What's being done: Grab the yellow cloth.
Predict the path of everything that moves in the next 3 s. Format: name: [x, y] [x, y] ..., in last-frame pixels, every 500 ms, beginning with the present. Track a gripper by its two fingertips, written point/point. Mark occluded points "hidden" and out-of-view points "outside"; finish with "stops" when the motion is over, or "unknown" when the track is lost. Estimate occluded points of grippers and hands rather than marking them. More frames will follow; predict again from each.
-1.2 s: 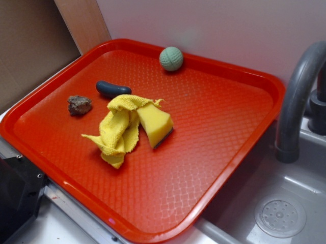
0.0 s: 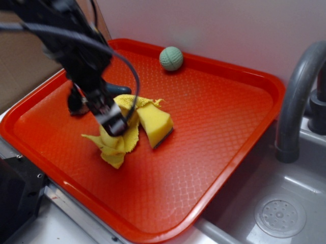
yellow cloth: [120, 128] [120, 128] [118, 130] [112, 128] [111, 128] [97, 101] [83, 74]
robot's right gripper: [97, 89]/[115, 112] [116, 100]/[125, 121] [116, 108]/[120, 117] [75, 63]/[81, 76] [108, 89]/[118, 109] [120, 110]/[130, 125] [87, 84]/[93, 89]

